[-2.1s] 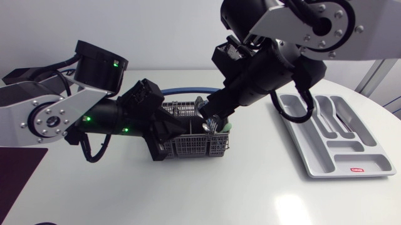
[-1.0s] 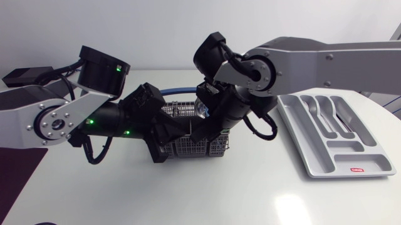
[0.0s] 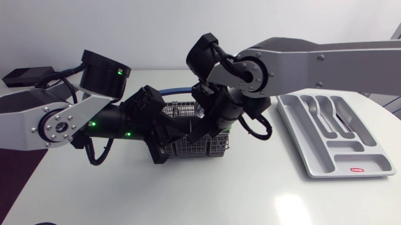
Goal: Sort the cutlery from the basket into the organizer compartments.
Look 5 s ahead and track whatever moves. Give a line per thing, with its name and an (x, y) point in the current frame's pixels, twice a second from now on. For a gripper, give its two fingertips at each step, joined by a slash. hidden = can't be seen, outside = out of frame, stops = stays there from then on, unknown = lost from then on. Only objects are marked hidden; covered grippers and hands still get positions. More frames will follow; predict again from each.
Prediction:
metal fork: hidden hidden (224, 107) (231, 99) (230, 111) (226, 127) (226, 131) (227, 132) (231, 113) (229, 75) (231, 66)
robot's left gripper: (180, 132)/(185, 141) (180, 132)/(185, 141) (184, 125)/(192, 140) (198, 118)/(207, 139) (202, 120)/(209, 145) (205, 137)/(205, 161) (204, 151)/(203, 162) (205, 161)/(205, 162) (203, 152)/(203, 152) (209, 125)/(209, 125) (213, 121)/(213, 121)
robot's right gripper: (211, 131)/(211, 131) (214, 116)/(214, 116) (220, 103)/(220, 103) (235, 84)/(235, 84) (236, 104)/(236, 104) (236, 116)/(236, 116) (240, 123)/(240, 123) (243, 124)/(243, 124) (268, 113)/(264, 91) (247, 114)/(256, 91) (204, 111)/(218, 93)

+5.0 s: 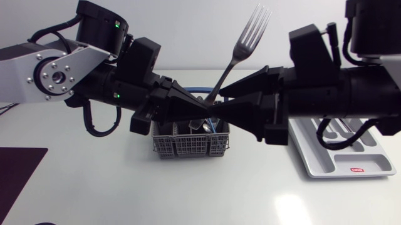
metal fork: (231, 66) (230, 63) (230, 62) (230, 61) (247, 62) (276, 65) (305, 67) (333, 86) (339, 95) (339, 102) (334, 109)
robot's left gripper: (213, 121)/(213, 121) (213, 118)/(213, 118) (213, 118)/(213, 118) (213, 118)/(213, 118) (215, 114)/(215, 119) (199, 97)/(204, 113) (189, 94)/(205, 115) (190, 101)/(207, 125) (191, 103)/(208, 129) (193, 105)/(210, 132) (196, 108)/(213, 136)
robot's right gripper: (204, 111)/(218, 93) (198, 109)/(207, 98) (207, 92)/(216, 84) (209, 83)/(212, 80) (210, 82)/(210, 81) (228, 81)/(228, 81) (292, 83)/(292, 83) (332, 96)/(332, 96) (341, 103)/(341, 103) (342, 111)/(342, 111) (336, 117)/(336, 117)

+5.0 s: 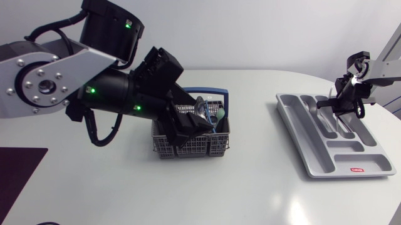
metal fork: (334, 109) (327, 118) (326, 117) hidden hidden hidden hidden hidden hidden hidden hidden
robot's left gripper: (196, 108)/(213, 136) (197, 109)/(214, 138) (197, 108)/(213, 138) (192, 113)/(207, 143) (187, 117)/(202, 147) (177, 114)/(191, 143) (169, 117)/(182, 145) (156, 113)/(168, 140) (153, 117)/(164, 144) stops
robot's right gripper: (336, 117)/(336, 117) (327, 121)/(331, 121) (327, 103)/(342, 103) (292, 104)/(310, 97) (247, 122)/(261, 109) (222, 135)/(234, 121) (213, 135)/(219, 126) (208, 128)/(214, 120) (202, 127)/(208, 119) (203, 123)/(209, 116) (205, 119)/(211, 112)

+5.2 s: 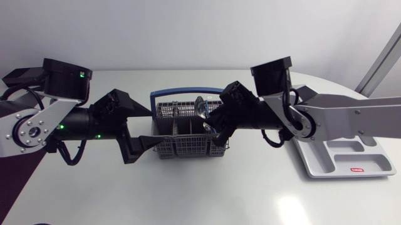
blue chopstick: (211, 124) (211, 125) (211, 126) (232, 106) (252, 87) (302, 105) (320, 124) (317, 133) (311, 140) (306, 145) (306, 145)
robot's left gripper: (154, 118)/(164, 146) (154, 118)/(164, 146) (154, 119)/(164, 147) (159, 121)/(169, 149) (168, 126)/(177, 156) (179, 121)/(188, 151) (183, 113)/(188, 146) (186, 118)/(183, 151) (193, 126)/(183, 155) (202, 117)/(191, 142) (209, 115)/(197, 139)
robot's right gripper: (205, 122)/(210, 115) (205, 120)/(209, 115) (207, 119)/(208, 118) (212, 105)/(212, 105) (250, 71)/(250, 70) (305, 87)/(305, 87) (322, 106)/(323, 106) (307, 120)/(307, 120) (302, 125)/(306, 125) (297, 127)/(311, 126) (295, 129)/(314, 126)

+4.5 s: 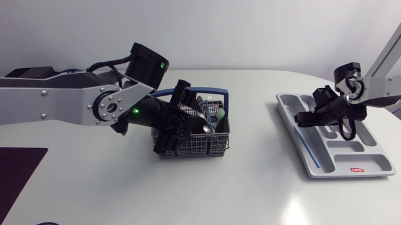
small metal spoon: (211, 133) (211, 133) (211, 133) (211, 133) (211, 133) (211, 134) (208, 135) (206, 134) (205, 128) (214, 118) (229, 118)
gray cutlery basket with blue handle: (190, 125) (190, 125) (190, 125) (190, 125) (190, 125) (188, 125) (182, 126) stops
robot's left gripper: (202, 116)/(191, 142) (209, 115)/(197, 139) (210, 120)/(196, 141) (213, 123)/(198, 143) (215, 123)/(199, 142) (218, 121)/(202, 139) (216, 121)/(200, 139) (214, 121)/(197, 140) (214, 108)/(196, 130) (206, 94)/(194, 125) (219, 98)/(219, 98)
robot's right gripper: (297, 127)/(311, 126) (295, 129)/(314, 126) (292, 128)/(311, 125) (291, 132)/(311, 128) (291, 131)/(310, 128) (289, 131)/(309, 126) (288, 132)/(308, 127) (287, 131)/(307, 125) (284, 129)/(305, 122) (283, 126)/(306, 116) (280, 130)/(304, 113)

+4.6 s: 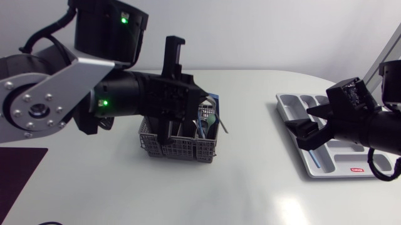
small metal spoon: (217, 115) (233, 118) (250, 122) (259, 125) (259, 127) (258, 130) (258, 132) (266, 136) (296, 141) (316, 149) (344, 145)
robot's left gripper: (211, 84)/(203, 120) (223, 102)/(223, 102) (234, 109)/(234, 109) (237, 117)/(237, 117) (232, 122)/(232, 122) (234, 120)/(234, 120) (233, 122)/(235, 123) (226, 95)/(241, 106) (200, 81)/(218, 104) (188, 94)/(205, 117) (185, 100)/(202, 123)
robot's right gripper: (283, 125)/(306, 113) (276, 132)/(301, 113) (261, 140)/(285, 117) (249, 135)/(264, 117) (247, 130)/(255, 121) (249, 129)/(252, 125) (250, 128)/(250, 128) (257, 137)/(257, 136) (291, 142)/(291, 142) (309, 151)/(309, 151) (339, 146)/(339, 146)

